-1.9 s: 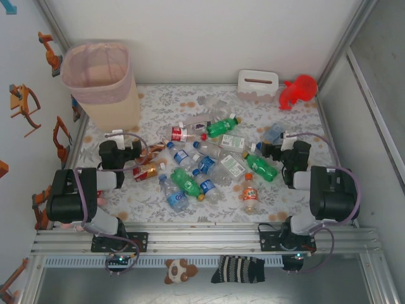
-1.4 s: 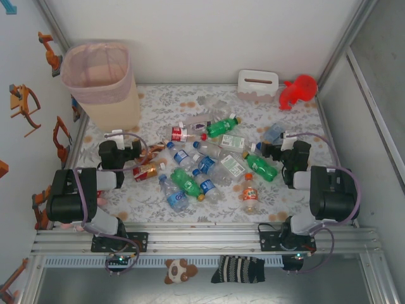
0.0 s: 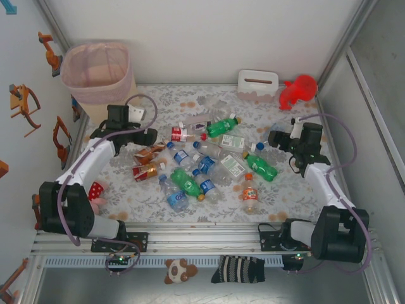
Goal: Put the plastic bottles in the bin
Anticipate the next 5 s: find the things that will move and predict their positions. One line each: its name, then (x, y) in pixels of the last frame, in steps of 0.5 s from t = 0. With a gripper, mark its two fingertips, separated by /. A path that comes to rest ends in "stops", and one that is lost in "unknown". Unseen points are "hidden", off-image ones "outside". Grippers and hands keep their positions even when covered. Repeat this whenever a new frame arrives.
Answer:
brown coffee bottle: (149, 153) (149, 153) (149, 153) (149, 153) (142, 141) (124, 100) (106, 59) (105, 58) (110, 67) (110, 75) (108, 82)
beige bin with pink liner: (103, 86) (103, 86) (103, 86) (103, 86) (103, 86) (103, 86) (103, 86) (103, 86) (103, 86) (105, 90) (108, 94)
robot's left gripper: (133, 128)/(153, 135) (143, 139)/(157, 151) (144, 150)/(155, 160) (145, 151)/(154, 160) (139, 144)/(148, 152) (127, 107)/(138, 115) (99, 61)/(114, 66) (98, 47)/(111, 48) (105, 69)/(116, 69) (106, 86)/(117, 86) (105, 92)/(116, 92)

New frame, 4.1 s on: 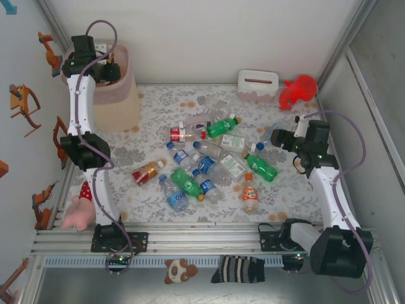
brown coffee bottle: (111, 69) (109, 76) (110, 81) (119, 82) hidden hidden hidden hidden hidden hidden hidden
beige bin with pink liner: (103, 86) (106, 90) (108, 94) (108, 94) (108, 94) (108, 94) (103, 96) (100, 98) stops
robot's left gripper: (106, 73)/(117, 73) (105, 88)/(116, 87) (107, 91)/(118, 91) (118, 91)/(128, 92) (112, 99)/(122, 99) (96, 106)/(107, 105) (88, 111)/(99, 110) (85, 110)/(103, 107) (89, 93)/(107, 91) (113, 97)/(132, 100) (140, 134)/(155, 144)

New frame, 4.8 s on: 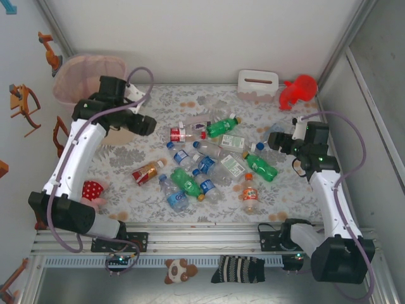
amber bottle with red label: (147, 172) (147, 172) (147, 172) (147, 174) (148, 175) (146, 167) (143, 152) (136, 114) (124, 98) (111, 89) (102, 82)
robot's left gripper: (135, 117)/(151, 126) (143, 158)/(155, 169) (140, 166)/(150, 180) (140, 170)/(149, 184) (141, 171)/(149, 183) (140, 170)/(147, 180) (138, 152)/(148, 161) (130, 115)/(143, 123) (109, 81)/(126, 87) (89, 73)/(106, 77) (94, 86)/(108, 89)

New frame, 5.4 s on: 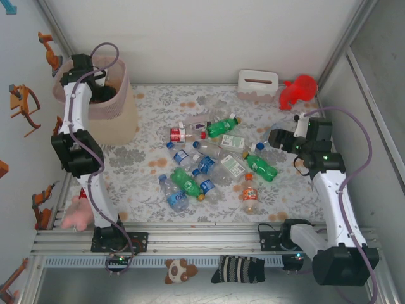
robot's left gripper: (100, 97)/(113, 99) (102, 110)/(116, 112) (100, 106)/(116, 108) (97, 91)/(113, 92) (100, 93)/(118, 94) (110, 101)/(127, 103) (111, 100)/(128, 101) (114, 98)/(129, 100) (118, 99)/(133, 99) (121, 101)/(135, 101) (123, 104)/(137, 104)
robot's right gripper: (272, 134)/(289, 138) (271, 136)/(289, 140) (271, 137)/(288, 141) (273, 140)/(289, 146) (270, 128)/(285, 137) (264, 130)/(277, 140) (263, 132)/(273, 142) (265, 132)/(275, 140) (271, 117)/(284, 125) (262, 130)/(275, 141) (261, 136)/(270, 144)

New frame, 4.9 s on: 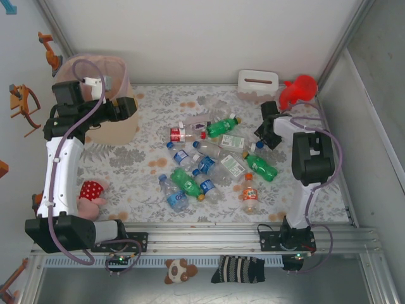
clear bottle with blue cap and pale blue label: (270, 134) (273, 129) (256, 117) (216, 124) (198, 141) (198, 147) (198, 153) (197, 160) (192, 150) (171, 118) (136, 80)
robot's left gripper: (122, 103)/(136, 104) (125, 105)/(139, 105) (132, 104)/(145, 106) (154, 113)/(165, 120) (175, 134)/(183, 149) (184, 141)/(190, 160) (192, 149)/(195, 164) (192, 151)/(194, 163) (189, 151)/(191, 162) (170, 123)/(176, 133) (125, 73)/(138, 80)
robot's right gripper: (261, 136)/(270, 144) (266, 132)/(275, 138) (253, 124)/(263, 122) (227, 135)/(230, 124) (213, 140)/(210, 130) (205, 145)/(200, 138) (202, 149)/(197, 142) (202, 149)/(196, 142) (213, 155)/(206, 140) (222, 146)/(236, 126) (233, 141)/(254, 128)

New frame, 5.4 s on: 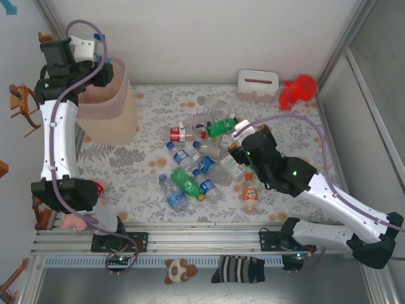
clear bottle with blue cap and pale blue label: (100, 60) (103, 75) (109, 90) hidden hidden hidden hidden hidden hidden hidden hidden
bottle with orange cap and label: (250, 194) (250, 194) (250, 194) (250, 194) (250, 194) (250, 194) (250, 194) (250, 194) (250, 194) (250, 189) (249, 182)
robot's left gripper: (97, 66)/(110, 68) (101, 81)/(111, 82) (113, 104)/(122, 105) (112, 107)/(125, 107) (106, 96)/(120, 97) (97, 77)/(113, 78) (120, 101)/(135, 105) (141, 125)/(154, 128) (149, 121)/(162, 124) (151, 119)/(164, 123) (154, 120)/(166, 124)
robot's right gripper: (236, 143)/(257, 130) (235, 143)/(255, 130) (236, 142)/(255, 129) (234, 142)/(254, 130) (236, 142)/(256, 132) (241, 144)/(262, 136) (245, 160)/(265, 156) (241, 181)/(261, 180) (240, 185)/(261, 185) (240, 188)/(255, 188) (243, 185)/(257, 185)

